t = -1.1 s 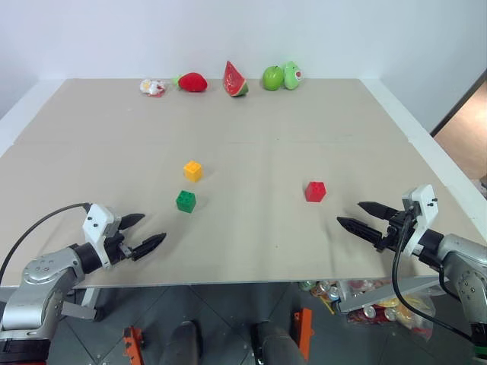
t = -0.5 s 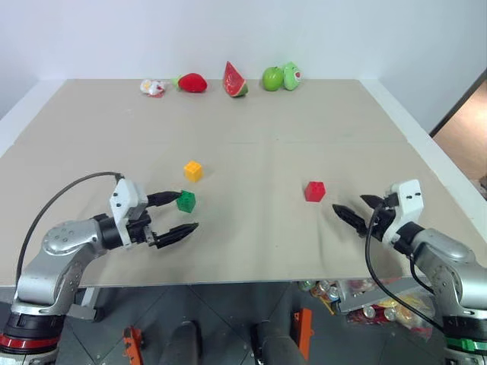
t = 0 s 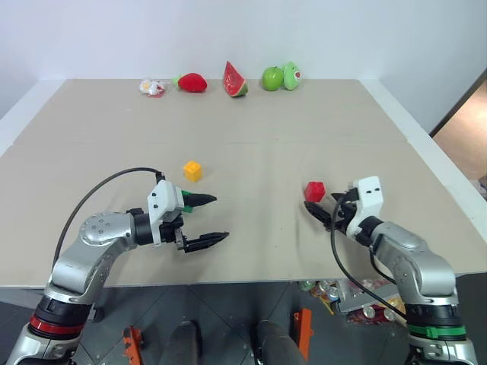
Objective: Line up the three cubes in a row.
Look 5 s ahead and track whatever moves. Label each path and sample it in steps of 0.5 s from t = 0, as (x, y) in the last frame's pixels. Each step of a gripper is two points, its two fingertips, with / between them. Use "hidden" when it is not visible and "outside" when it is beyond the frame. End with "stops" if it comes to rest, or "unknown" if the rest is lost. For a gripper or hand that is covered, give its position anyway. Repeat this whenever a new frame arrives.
red cube: (315, 192) (308, 193) (300, 195) (287, 217) (282, 224) (287, 224) stops
green cube: (185, 202) (185, 202) (185, 202) (185, 202) (185, 202) (185, 202) (185, 202) (185, 202) (183, 201) (191, 202) (217, 209)
left gripper: (217, 198)/(230, 233) (221, 198)/(234, 233) (220, 198)/(234, 233) (203, 206)/(215, 241) (186, 212)/(199, 246) (180, 213)/(195, 245) (168, 215)/(186, 241) (159, 209)/(180, 226) (174, 196)/(194, 207) (186, 197)/(203, 206) (214, 205)/(227, 217)
right gripper: (331, 194)/(304, 201) (317, 194)/(298, 202) (306, 196)/(295, 205) (293, 214)/(288, 228) (288, 217)/(284, 234) (290, 216)/(288, 236) (285, 209)/(289, 242) (278, 199)/(278, 238) (264, 193)/(255, 229) (274, 193)/(264, 228) (298, 199)/(285, 230)

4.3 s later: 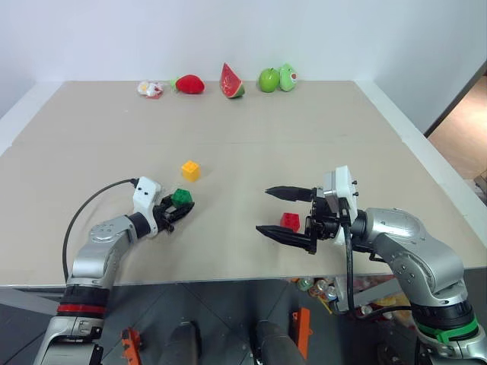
green cube: (181, 199) (207, 207) (233, 214) (255, 219) stops
yellow cube: (193, 171) (193, 171) (193, 171) (193, 171) (193, 171) (193, 171) (193, 171) (193, 171) (193, 174) (196, 182) (198, 189)
left gripper: (174, 195)/(194, 202) (203, 202)/(218, 213) (231, 209)/(241, 223) (255, 214)/(261, 231) (259, 216)/(266, 232) (244, 210)/(248, 233) (189, 194)/(200, 211) (169, 182)/(186, 192) (179, 178)/(196, 186) (187, 183)/(200, 192) (196, 189)/(205, 198)
right gripper: (265, 191)/(256, 227) (288, 197)/(277, 230) (312, 202)/(298, 232) (330, 208)/(314, 235) (331, 206)/(314, 233) (328, 201)/(312, 228) (293, 178)/(280, 209) (270, 161)/(257, 191) (268, 159)/(254, 190) (274, 165)/(260, 197) (279, 171)/(267, 204)

